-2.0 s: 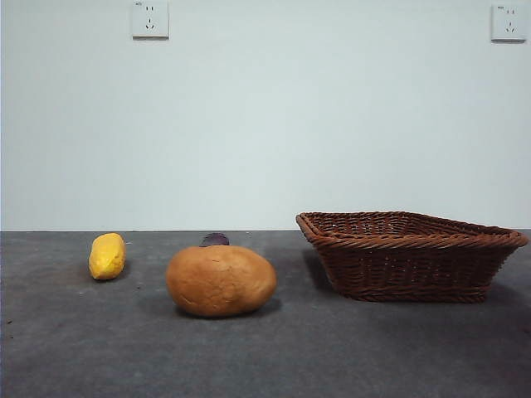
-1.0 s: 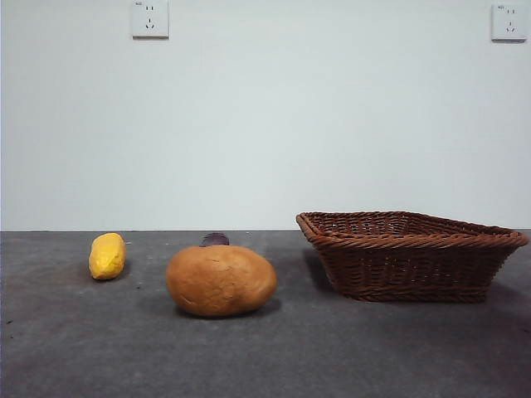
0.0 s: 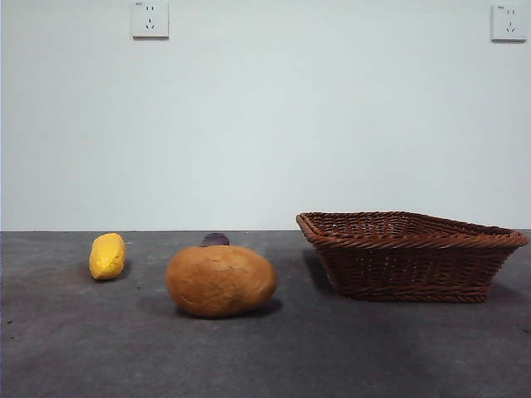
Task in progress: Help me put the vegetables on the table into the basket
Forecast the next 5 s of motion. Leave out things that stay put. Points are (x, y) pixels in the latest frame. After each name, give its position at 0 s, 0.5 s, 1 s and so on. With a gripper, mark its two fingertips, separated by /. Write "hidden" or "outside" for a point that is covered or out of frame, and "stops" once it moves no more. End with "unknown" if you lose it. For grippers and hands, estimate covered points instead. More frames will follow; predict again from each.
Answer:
yellow corn cob: (107, 256) (107, 256) (107, 256) (107, 256) (107, 256) (107, 256) (107, 256) (107, 256) (103, 257) (144, 182) (256, 97)
brown wicker basket: (411, 255) (411, 255) (411, 255) (411, 255) (411, 255) (413, 251) (433, 176) (439, 118) (440, 97) (452, 113) (434, 114)
left gripper: outside outside (38, 140)/(42, 135) (38, 143)/(43, 138) (34, 159)/(39, 153) (10, 196)/(17, 191) (18, 204)/(82, 180) (54, 239)/(122, 226) (79, 255)/(123, 252) (126, 181)/(158, 175) (234, 102)/(271, 87)
right gripper: outside (519, 87)/(524, 90) (487, 124)/(515, 136) (435, 176)/(499, 201) (420, 234)/(496, 264) (447, 242)/(464, 249) (480, 162)/(488, 164) (500, 103)/(508, 105) (507, 82)/(516, 84) (517, 94)/(525, 96) (492, 98)/(500, 99)

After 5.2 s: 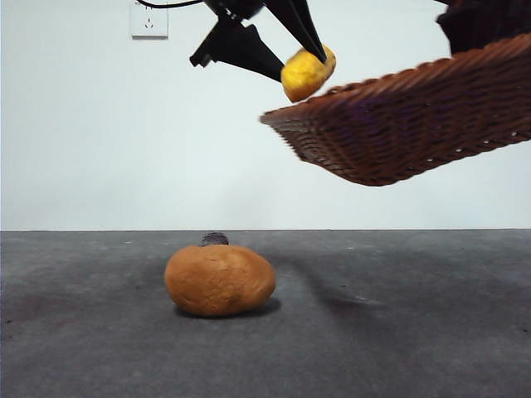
yellow corn cob: (308, 73) hidden (341, 156) (370, 159) (380, 157) (381, 158) (382, 158) hidden hidden (350, 151) (350, 151)
brown potato: (221, 281) (221, 281) (221, 281) (221, 281) (221, 281) (223, 259) (262, 148) (358, 25) (409, 91) (413, 129) (417, 135)
brown wicker basket: (419, 109) (384, 101) (427, 144) (448, 153) (455, 154) (455, 154) (453, 152) (440, 143) (418, 135) (425, 140) (434, 146)
left gripper: (285, 80)/(324, 61) (251, 101)/(312, 77) (202, 108)/(258, 68) (196, 163)/(227, 142) (201, 238)/(223, 241) (200, 253)/(228, 266) (237, 163)/(276, 156) (327, 63)/(390, 25) (360, 112)/(455, 80) (265, 118)/(351, 100) (176, 170)/(242, 165)
right gripper: (473, 95)/(482, 97) (434, 85)/(444, 87) (472, 125)/(482, 126) (502, 135)/(510, 137) (514, 137)/(522, 139) (515, 138)/(523, 139) (513, 136)/(521, 137) (500, 129)/(509, 130) (480, 120)/(489, 122) (480, 123)/(489, 125) (484, 128)/(493, 130)

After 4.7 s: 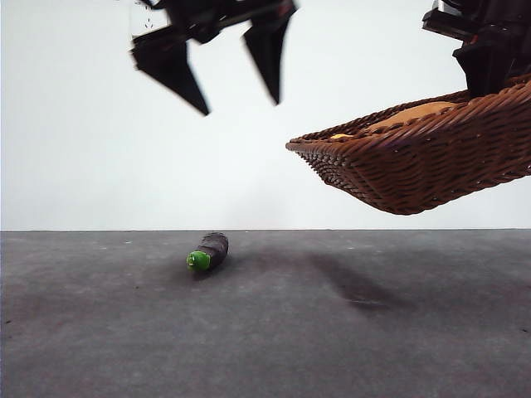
yellow corn cob: (350, 151) (352, 152) (358, 158) (359, 158) (360, 159) hidden hidden (344, 160) (339, 211) (338, 239) (335, 239)
brown potato: (417, 133) (419, 138) (425, 144) (427, 142) (426, 141) hidden hidden (398, 153) (386, 216) (379, 249) (373, 249)
purple eggplant with green stem: (209, 252) (209, 252) (208, 252) (206, 229) (220, 125) (317, 62) hidden hidden (400, 238) (401, 241) (399, 242)
brown wicker basket: (434, 144) (435, 147) (440, 152) (441, 152) (441, 152) (419, 132) (380, 105) (411, 143) (414, 223) (409, 257) (407, 257)
left gripper: (207, 114)/(277, 104) (167, 203)/(231, 199) (176, 260)/(231, 257) (189, 230)/(219, 233) (198, 119)/(235, 122) (289, 66)/(344, 58) (298, 76)/(368, 56) outside outside outside outside
right gripper: (484, 127)/(493, 129) (484, 130)/(494, 131) (488, 134)/(497, 136) (491, 134)/(500, 136) (492, 134)/(501, 136) (468, 115)/(477, 117) (428, 95)/(438, 97) (456, 130)/(465, 131) (451, 212)/(459, 214) (441, 250)/(448, 251) (433, 248)/(470, 262)

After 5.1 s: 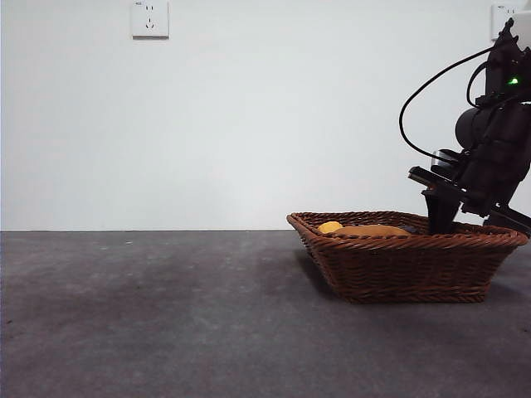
right gripper: (432, 248)/(473, 264) (475, 101)/(512, 112) outside outside outside (516, 23)/(522, 25) (506, 16)/(511, 18) (510, 13)/(515, 16) outside outside outside

